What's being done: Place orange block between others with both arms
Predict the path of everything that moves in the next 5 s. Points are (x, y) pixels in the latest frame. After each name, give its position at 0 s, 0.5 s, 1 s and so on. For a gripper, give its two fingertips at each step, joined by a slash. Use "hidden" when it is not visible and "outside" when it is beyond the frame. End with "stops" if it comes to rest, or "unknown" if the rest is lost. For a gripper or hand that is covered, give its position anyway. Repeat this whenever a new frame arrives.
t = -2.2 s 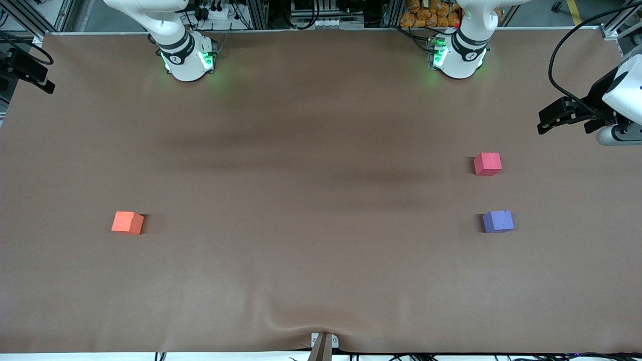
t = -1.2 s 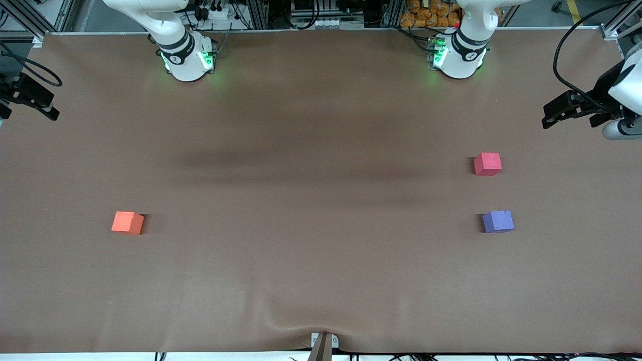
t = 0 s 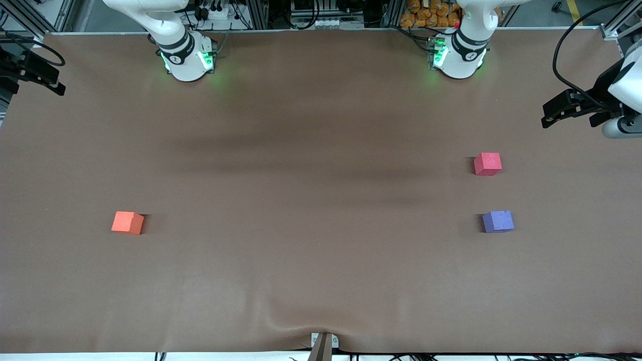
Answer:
robot's right gripper: (19, 91)/(63, 92) (8, 89)/(52, 91) (9, 95)/(53, 97) (12, 91)/(58, 93) (42, 126)/(84, 128) (93, 211)/(125, 212) (98, 227)/(127, 227) (110, 224)/(137, 225) (111, 222)/(136, 223) (119, 223)/(134, 223) (113, 228)/(131, 227)

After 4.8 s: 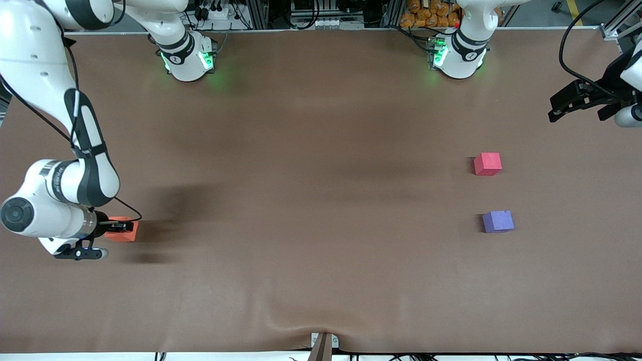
orange block: (122, 230) (159, 221) (253, 206) (296, 200) stops
robot's right gripper: (113, 228)/(130, 228) (146, 221)/(165, 217) (244, 204)/(261, 198) (289, 199)/(305, 196) (289, 199)/(305, 197) (288, 199)/(306, 198) (286, 203)/(312, 200) (284, 205)/(312, 202) (245, 233)/(273, 228) (198, 253)/(226, 248) (131, 253)/(161, 249)

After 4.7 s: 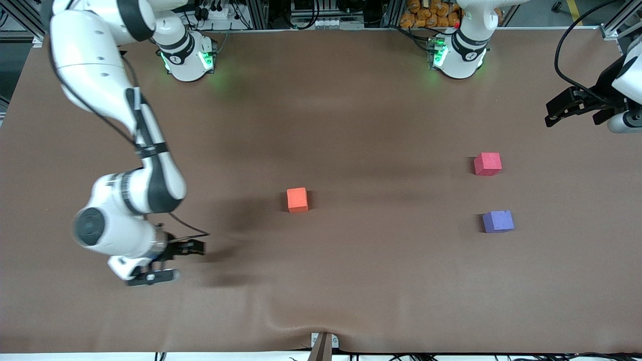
robot's left gripper: (549, 123)/(593, 121) (548, 123)/(592, 121) (542, 124)/(586, 122) (485, 141)/(525, 137) (431, 164)/(468, 162) (358, 189)/(391, 184) (308, 189)/(337, 182) (291, 197)/(318, 192) (288, 201)/(314, 197) (284, 200)/(310, 197) (283, 200)/(309, 198)
robot's right gripper: (174, 256)/(202, 252) (114, 246)/(148, 240) (65, 203)/(103, 199) (39, 166)/(79, 163) (23, 129)/(65, 129) (19, 116)/(61, 117) (19, 123)/(61, 124) stops

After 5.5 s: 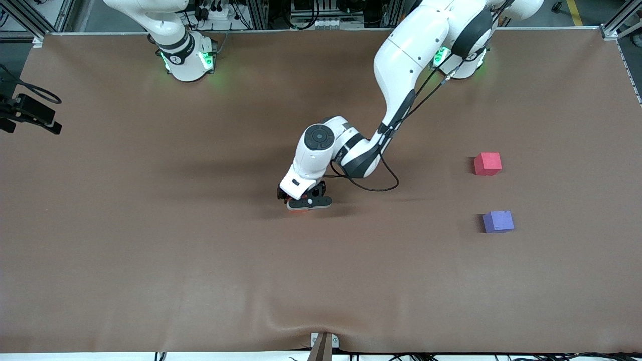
orange block: (297, 200) (298, 200) hidden (382, 207) (458, 200) (493, 191) (498, 189) stops
robot's left gripper: (285, 201)/(308, 199) (289, 202)/(305, 201) (310, 212)/(325, 209) (371, 212)/(389, 207) (448, 200)/(466, 197) (487, 192)/(504, 189) (493, 190)/(509, 187) (494, 192)/(509, 191) (497, 192)/(512, 191) (495, 193)/(510, 192) (490, 193)/(504, 193)
robot's right gripper: (15, 129)/(58, 131) (13, 147)/(53, 150) (17, 152)/(57, 154) (35, 145)/(75, 146) (49, 136)/(89, 135) (42, 125)/(83, 125) (32, 120)/(73, 121) (19, 119)/(60, 121) stops

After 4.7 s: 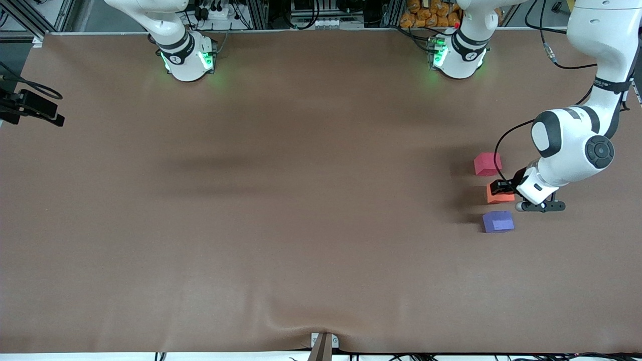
robot's left gripper: (493, 193)/(508, 193) (490, 194)/(504, 194) (489, 195)/(503, 196) (487, 196)/(500, 196) (485, 196)/(499, 197) (485, 196)/(499, 197) (484, 198)/(507, 199) (493, 198)/(518, 198) (506, 191)/(533, 188) (513, 183)/(542, 180) (532, 164)/(568, 160)

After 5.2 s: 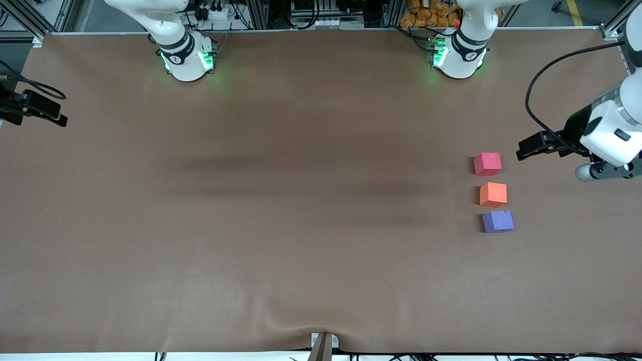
robot's left gripper: (520, 157)/(558, 152) (534, 150)/(576, 144) (544, 143)/(588, 136) (543, 138)/(587, 132) (543, 138)/(587, 132) (548, 134)/(592, 131) (558, 129)/(603, 126) (558, 129)/(603, 125) (560, 121)/(605, 117) (560, 117)/(605, 113) (560, 110)/(605, 106)

